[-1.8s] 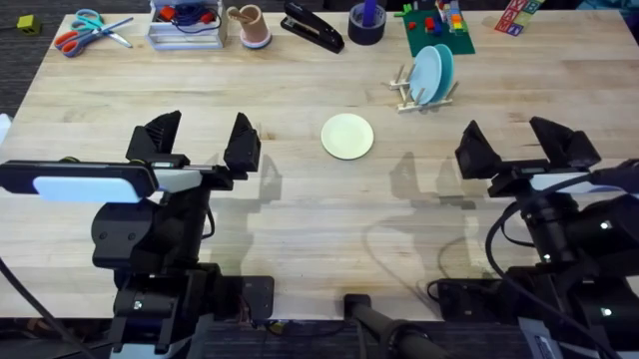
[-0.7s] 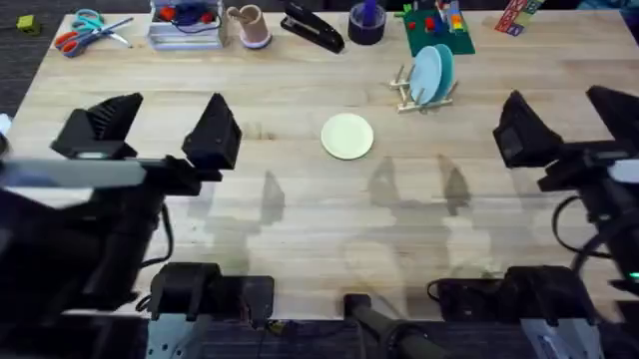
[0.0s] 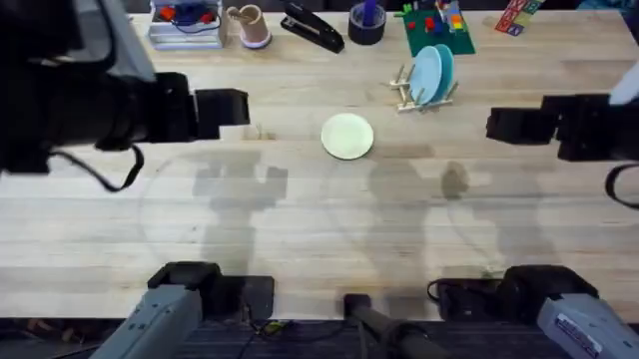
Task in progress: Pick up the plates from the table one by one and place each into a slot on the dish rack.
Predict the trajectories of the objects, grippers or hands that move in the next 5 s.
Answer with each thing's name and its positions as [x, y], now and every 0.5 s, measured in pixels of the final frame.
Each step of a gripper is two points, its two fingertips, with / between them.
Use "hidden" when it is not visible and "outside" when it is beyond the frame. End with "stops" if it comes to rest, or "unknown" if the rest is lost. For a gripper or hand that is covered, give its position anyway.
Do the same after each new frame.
robot's left gripper: [170, 113]/[232, 110] [199, 124]/[253, 120] [246, 119]/[246, 119] [289, 82]/[289, 82] [324, 93]/[324, 93] [331, 107]/[331, 107] [333, 125]/[333, 125] [331, 135]/[331, 135] stops
robot's right gripper: [496, 122]/[558, 122] [491, 125]/[551, 125] [491, 125]/[551, 125] [491, 125]/[551, 125] [491, 125]/[551, 125] [491, 125]/[551, 125] [491, 125]/[551, 125] [491, 125]/[551, 125] [490, 125]/[550, 125] [431, 116]/[480, 115] [379, 112]/[422, 117]

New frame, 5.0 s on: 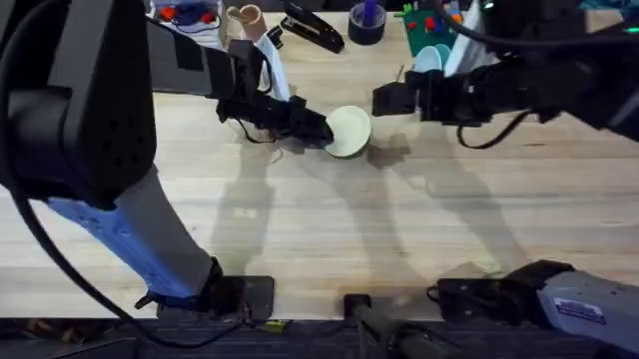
pale yellow plate: [346, 131] [346, 131] [345, 129] [344, 127] [357, 119] [392, 102] [443, 74] [506, 39] [554, 11] [549, 11] [557, 9]
robot's left gripper: [331, 136]/[331, 136] [331, 136]/[331, 136] [331, 136]/[331, 136] [330, 134]/[330, 134] [328, 134]/[328, 134] [304, 110]/[304, 110] [251, 82]/[301, 93] [247, 80]/[298, 91] stops
robot's right gripper: [379, 112]/[422, 117] [351, 120]/[388, 131] [339, 129]/[372, 144] [354, 132]/[355, 132] [353, 127]/[353, 127] [386, 109]/[386, 109] [461, 81]/[461, 81] [539, 35]/[539, 35] outside [568, 1]/[568, 1] [577, 1]/[577, 1]

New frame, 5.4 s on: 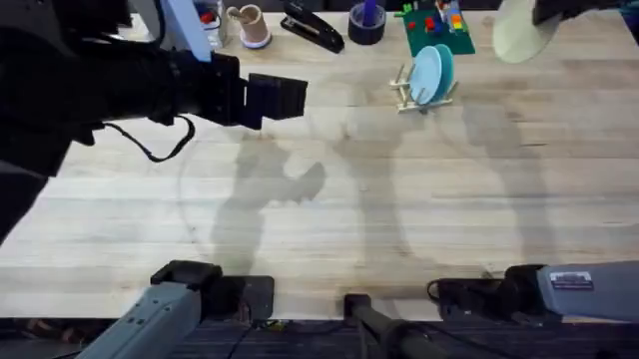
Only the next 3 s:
pale yellow plate: [527, 24] [497, 29] [481, 42] [468, 55] [462, 62] [457, 66] [452, 69]
robot's right gripper: [542, 18]/[542, 18] [510, 22]/[510, 22] [495, 36]/[495, 36] [477, 54]/[477, 54] [473, 59]/[473, 59] stops

